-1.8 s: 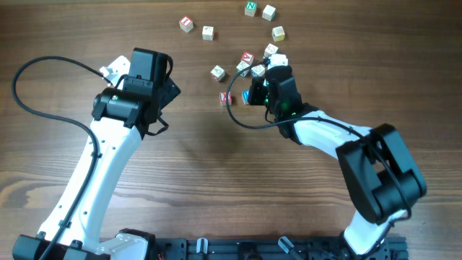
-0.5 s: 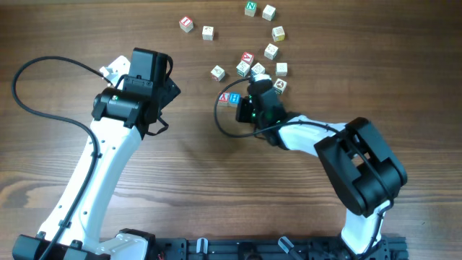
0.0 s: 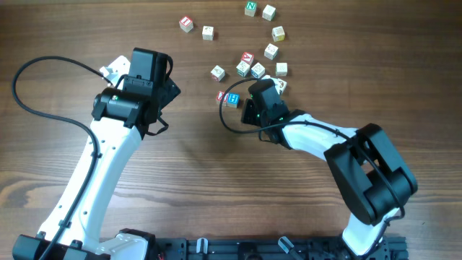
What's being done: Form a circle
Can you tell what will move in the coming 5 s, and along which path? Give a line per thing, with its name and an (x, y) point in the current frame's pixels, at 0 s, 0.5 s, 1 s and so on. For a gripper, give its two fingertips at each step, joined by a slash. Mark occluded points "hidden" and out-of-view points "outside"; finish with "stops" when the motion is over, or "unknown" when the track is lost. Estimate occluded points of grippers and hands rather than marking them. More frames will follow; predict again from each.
robot's left gripper: (132, 110)/(162, 85) (132, 110)/(162, 85) (132, 110)/(162, 85) (132, 110)/(162, 85) (132, 110)/(162, 85) (132, 110)/(162, 85) (132, 110)/(162, 85) (132, 110)/(162, 85) (124, 98)/(154, 71) (120, 98)/(149, 71) (139, 91)/(164, 67)
robot's right gripper: (250, 108)/(250, 108) (232, 106)/(232, 106) (231, 95)/(231, 95) (242, 92)/(242, 92) (235, 88)/(236, 88) (230, 95)/(230, 95) (230, 97)/(230, 97) (225, 91)/(226, 91) (212, 94)/(212, 94) (215, 99)/(216, 99) (222, 108)/(223, 108)

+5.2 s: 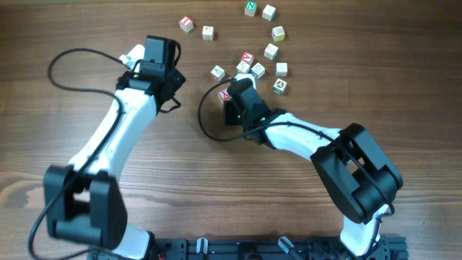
robot's left gripper: (165, 84)/(169, 80) (181, 91)/(198, 75) (132, 118)/(147, 89) stops
robot's right gripper: (232, 104)/(232, 104) (237, 92)/(251, 93) (216, 89)/(238, 80) (216, 99)/(226, 93) (221, 96)/(227, 92) (224, 97)/(231, 92) (223, 102)/(230, 93) (225, 104)/(234, 93) (239, 99)/(239, 99) (233, 82)/(249, 81) (249, 80)/(264, 83)

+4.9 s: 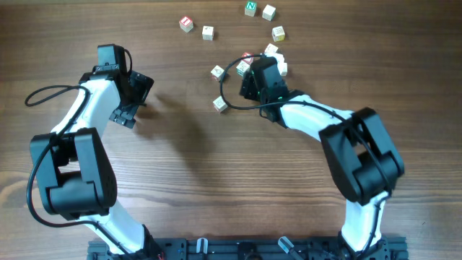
robot's right gripper: (246, 79)/(266, 83) (255, 82)/(262, 83) (253, 95)/(262, 97) (255, 93)/(263, 96) (253, 95)/(266, 100) (228, 84)/(261, 81) (210, 110)/(232, 94) (218, 104)/(225, 98) (230, 96)/(238, 93) (237, 98)/(244, 95) (238, 101)/(246, 98)

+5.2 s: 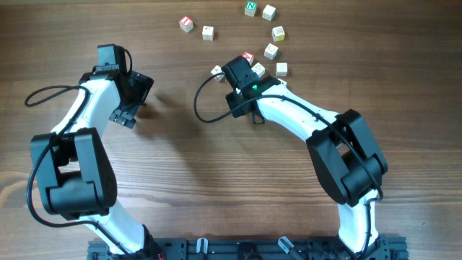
robot's right gripper: (238, 103)/(247, 99) (237, 104)/(244, 100) (228, 107)/(247, 98) (224, 102)/(236, 90) (223, 98)/(225, 95) (229, 104)/(230, 103) (227, 86)/(227, 86) (256, 76)/(257, 76) (252, 90)/(252, 90) (259, 87)/(259, 87) (253, 88)/(253, 88)

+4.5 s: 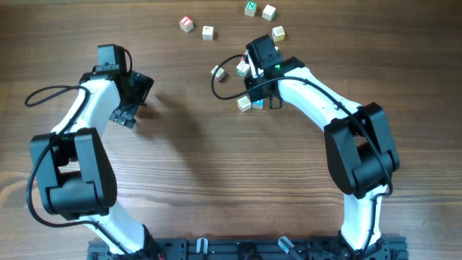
robot's right gripper: (259, 87)/(259, 87) (253, 88)/(253, 88) (258, 90)/(258, 90) (264, 94)/(264, 94) (267, 92)/(268, 92) (251, 99)/(251, 98) (258, 84)/(258, 84) (273, 105)/(273, 105) (276, 114)/(277, 114) (288, 105)/(288, 105) (279, 104)/(279, 104)

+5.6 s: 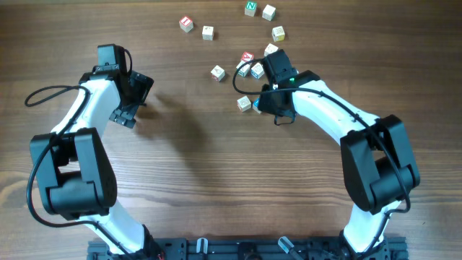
robot's right gripper: (271, 106)/(271, 106) (263, 108)/(263, 108) (269, 108)/(269, 108) (254, 85)/(255, 85) (250, 80)/(251, 80) (251, 84)/(251, 84) (250, 90)/(251, 90) (249, 93)/(249, 93) (252, 95)/(252, 95) stops

